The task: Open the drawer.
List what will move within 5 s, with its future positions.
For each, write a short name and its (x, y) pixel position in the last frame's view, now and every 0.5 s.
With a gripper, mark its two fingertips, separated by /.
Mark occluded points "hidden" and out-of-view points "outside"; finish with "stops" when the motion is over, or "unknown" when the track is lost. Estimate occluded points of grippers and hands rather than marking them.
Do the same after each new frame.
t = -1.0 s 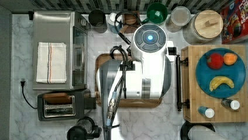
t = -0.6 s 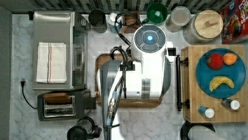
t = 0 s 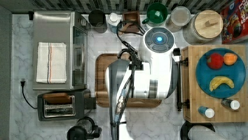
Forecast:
gripper: (156, 73)/(139, 62) (169, 66)/(151, 60) (185, 72)/(167, 69) (195, 81)/(177, 76) (191, 76)/(174, 72) (188, 72)/(171, 70) (189, 75)/(172, 73) (185, 77)/(169, 75) (184, 79)/(168, 76) (183, 79)/(167, 76) (183, 78)/(167, 75)

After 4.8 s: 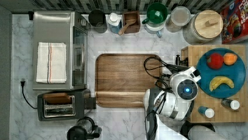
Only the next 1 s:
wooden drawer with black handle: (207, 84) (195, 84) (183, 84)
gripper: (183, 79)/(167, 75) (181, 78)/(166, 73) (160, 74)/(146, 69)

